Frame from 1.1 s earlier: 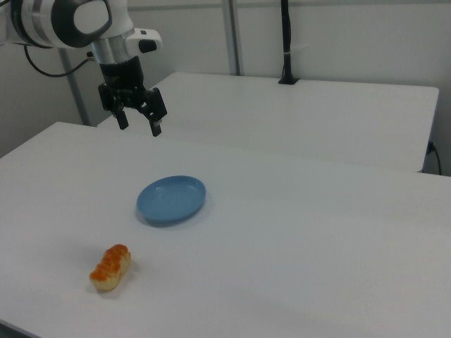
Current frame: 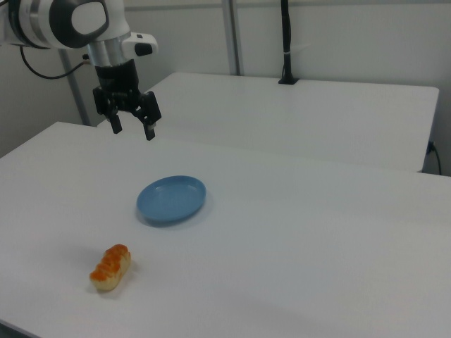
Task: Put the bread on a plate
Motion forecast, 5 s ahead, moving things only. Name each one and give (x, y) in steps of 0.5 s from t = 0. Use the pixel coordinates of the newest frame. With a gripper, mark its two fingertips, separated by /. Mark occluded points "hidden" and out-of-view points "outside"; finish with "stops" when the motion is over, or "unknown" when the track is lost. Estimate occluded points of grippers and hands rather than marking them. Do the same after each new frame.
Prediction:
orange-topped bread roll: (111, 268) (111, 268) (111, 268) (111, 268) (113, 261) (121, 235) (141, 209) (174, 190) (174, 192) (175, 195) (175, 196)
gripper: (150, 138)/(120, 133) (142, 189)/(112, 182) (140, 235)/(110, 229) (124, 255)/(93, 253) (119, 268)/(90, 265) (119, 264)/(107, 263) (150, 207)/(139, 206) (187, 198)/(176, 196) (182, 199)/(166, 194) (174, 176)/(151, 170) (151, 158)/(126, 153)

